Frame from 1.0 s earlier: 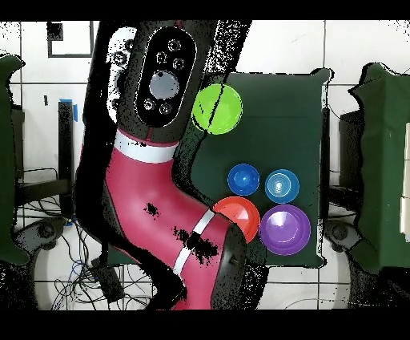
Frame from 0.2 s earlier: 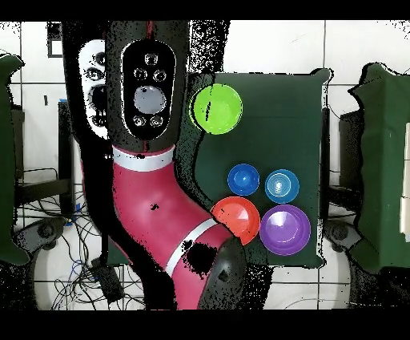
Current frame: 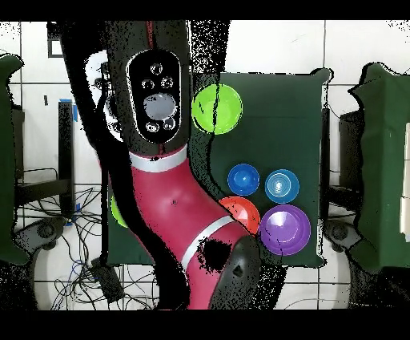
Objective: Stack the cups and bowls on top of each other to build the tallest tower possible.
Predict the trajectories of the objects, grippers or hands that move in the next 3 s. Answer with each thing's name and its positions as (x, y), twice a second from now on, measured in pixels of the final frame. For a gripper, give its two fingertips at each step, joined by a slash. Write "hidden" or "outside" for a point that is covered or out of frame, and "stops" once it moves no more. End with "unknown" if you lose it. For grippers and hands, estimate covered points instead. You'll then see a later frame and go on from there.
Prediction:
gripper: outside (3, 9)/(24, 37) (15, 65)/(33, 87) (17, 101)/(33, 121) (18, 126)/(33, 143) (19, 141)/(34, 157) (20, 145)/(34, 159)

